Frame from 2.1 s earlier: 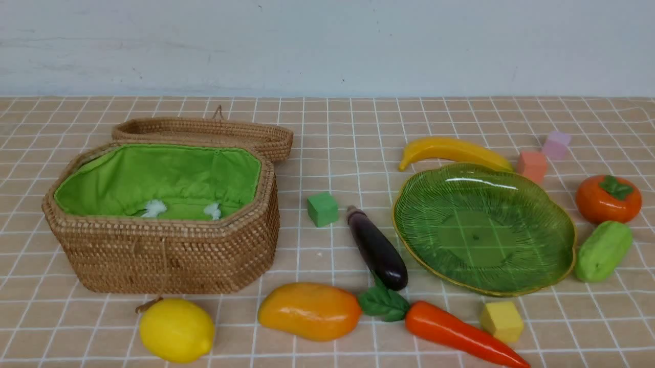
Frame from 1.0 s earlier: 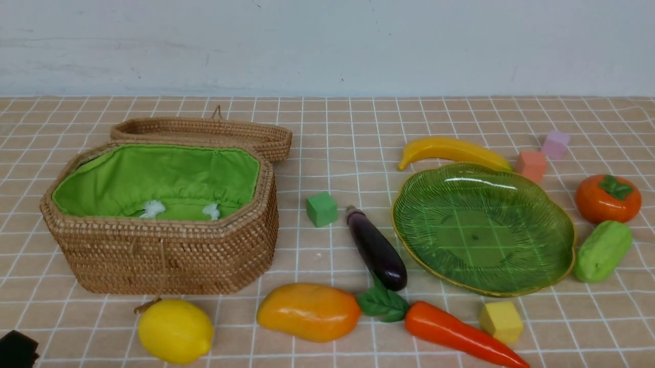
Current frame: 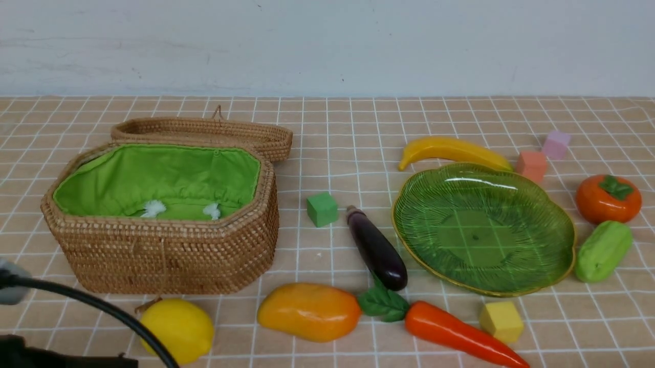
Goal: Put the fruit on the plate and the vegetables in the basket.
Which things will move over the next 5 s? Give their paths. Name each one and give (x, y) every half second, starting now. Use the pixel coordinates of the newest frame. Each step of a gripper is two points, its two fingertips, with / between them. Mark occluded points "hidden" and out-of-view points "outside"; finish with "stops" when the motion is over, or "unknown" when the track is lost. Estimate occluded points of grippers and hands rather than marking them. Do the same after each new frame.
yellow lemon: (176, 330) (176, 330) (179, 328) (184, 323) (189, 324) (212, 329) (334, 253) (486, 201) (493, 217) (499, 232) (503, 239)
orange mango: (309, 312) (309, 312) (309, 312) (309, 312) (309, 312) (309, 312) (309, 312) (309, 312) (309, 312) (309, 312) (339, 285)
robot's left gripper: outside (171, 360)/(171, 361) (165, 301)/(162, 365) (177, 300)/(163, 357) (185, 302)/(176, 358) (187, 332)/outside (308, 237)/(330, 289) (463, 201)/(494, 229) (463, 205)/(503, 235) (362, 231)/(367, 252) (336, 275)/(337, 330)

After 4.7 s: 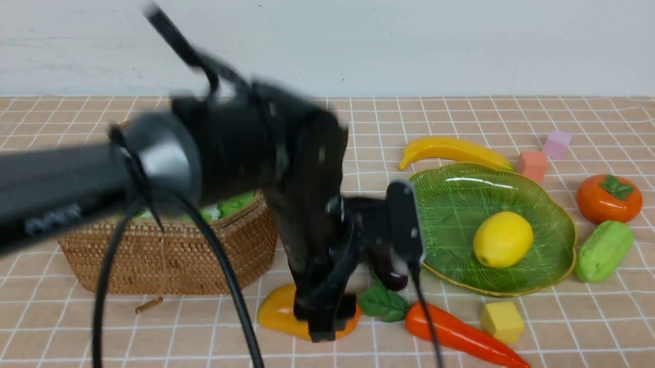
yellow lemon: (503, 239) (503, 238) (503, 237) (514, 231) (528, 219) (535, 221) stops
orange mango: (309, 312) (365, 262) (421, 213) (455, 205) (481, 225) (479, 229) (473, 230) (475, 229) (476, 229) (485, 227) (490, 226)
purple eggplant: (377, 248) (377, 248) (377, 248) (377, 248) (377, 248) (377, 248) (382, 248) (381, 255) (384, 261) (389, 260) (382, 265)
robot's left gripper: (335, 279)/(335, 325) (320, 297)/(322, 341) (417, 179)/(443, 216) (461, 195)/(494, 229) (410, 188)/(424, 230) (376, 234)/(363, 271) (383, 232)/(370, 268) (360, 248)/(350, 281) (384, 228)/(373, 264) (385, 236)/(374, 273) (365, 250)/(354, 284)

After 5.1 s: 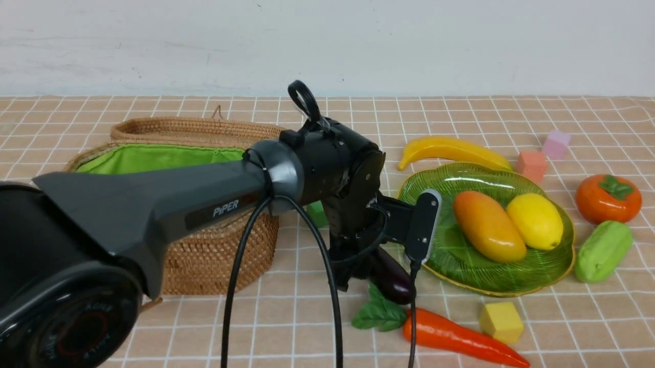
purple eggplant: (380, 267) (387, 264) (394, 262) (361, 233) (208, 161) hidden hidden hidden hidden hidden hidden
carrot with green leaves: (441, 332) (442, 331) (443, 330) (441, 333) (441, 332) (441, 331) (441, 331) (441, 331) (395, 298) (194, 143) (176, 212)
robot's left gripper: (369, 247)/(358, 280) (384, 241)/(375, 275) (382, 249)/(375, 276) (340, 236)/(335, 262) (192, 137)/(205, 164) (136, 137)/(167, 178) (136, 139)/(136, 139) (148, 358)/(148, 358) (116, 363)/(116, 363) (112, 329)/(112, 329) (112, 318)/(112, 318)
robot's right gripper: outside outside outside outside outside outside (542, 318)/(559, 307) (441, 350)/(458, 312) (418, 350)/(427, 324) (164, 130)/(181, 103) (210, 160)/(237, 114)

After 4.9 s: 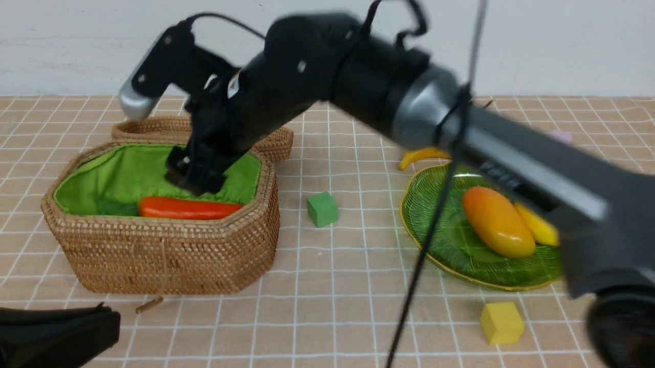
light green gourd: hidden (604, 251) (609, 255) (615, 258) (439, 191) (236, 121) (171, 142) (198, 193) stops
orange persimmon: hidden (608, 199) (608, 199) (608, 199) (608, 199) (608, 199) (608, 199) (608, 199) (608, 199) (605, 197) (596, 192)
robot's left gripper: (112, 324)/(112, 324) (113, 316)/(113, 316) (113, 319)/(113, 319) (117, 326)/(117, 326) (116, 326)/(116, 326) (90, 340)/(91, 340) (75, 344)/(76, 345) (93, 269)/(94, 269) (95, 255)/(96, 256) (95, 256)/(95, 257) (97, 262)/(97, 262)
robot's right gripper: (174, 175)/(200, 125) (533, 108)/(538, 107) (616, 225)/outside (585, 251)/(622, 270) (574, 212)/(614, 224) (178, 123)/(211, 106) (141, 151)/(182, 124) (358, 67)/(377, 55) (623, 157)/outside (610, 190)/(647, 216) (589, 178)/(619, 204)

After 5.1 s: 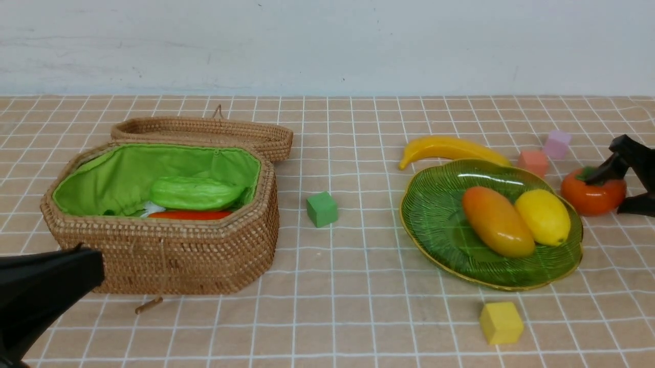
orange persimmon: (594, 191) (595, 189) (498, 164) (445, 197) (448, 193) (447, 194) (447, 194) (447, 194) (446, 193) (443, 204) (442, 209)
yellow banana: (454, 154) (454, 154) (454, 154) (454, 154) (454, 154) (454, 153) (466, 132) (481, 105) (495, 79) (502, 155) (494, 179)
robot's left gripper: (97, 263)/(98, 263) (98, 266)/(99, 267) (96, 254)/(98, 255) (95, 254)/(97, 255) (97, 266)/(99, 267) (98, 289)/(100, 290) stops
robot's right gripper: (586, 179)/(616, 205) (584, 181)/(610, 202) (489, 160)/(517, 168) (467, 181)/(504, 173) (478, 119)/(498, 109) (453, 148)/(478, 132) (465, 154)/(489, 142) (469, 146)/(484, 139) (498, 86)/(513, 78) (513, 165)/(529, 160) (505, 181)/(532, 174)

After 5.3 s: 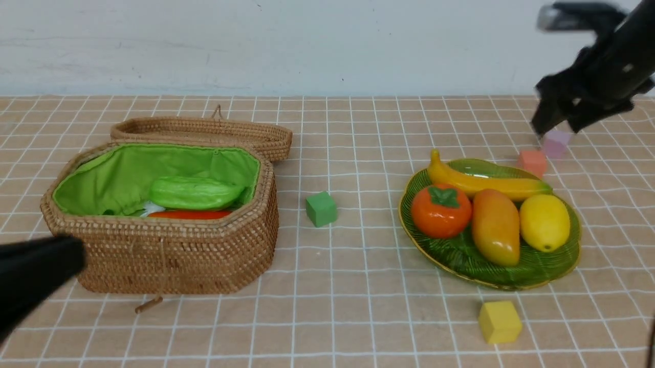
robot's left gripper: (78, 251)/(78, 251) (27, 317)/(27, 317) (67, 350)/(67, 350) (70, 355)/(70, 355) (70, 356)/(70, 356) (70, 356)/(71, 356) outside outside stops
robot's right gripper: (536, 127)/(567, 123) outside outside outside outside outside stops

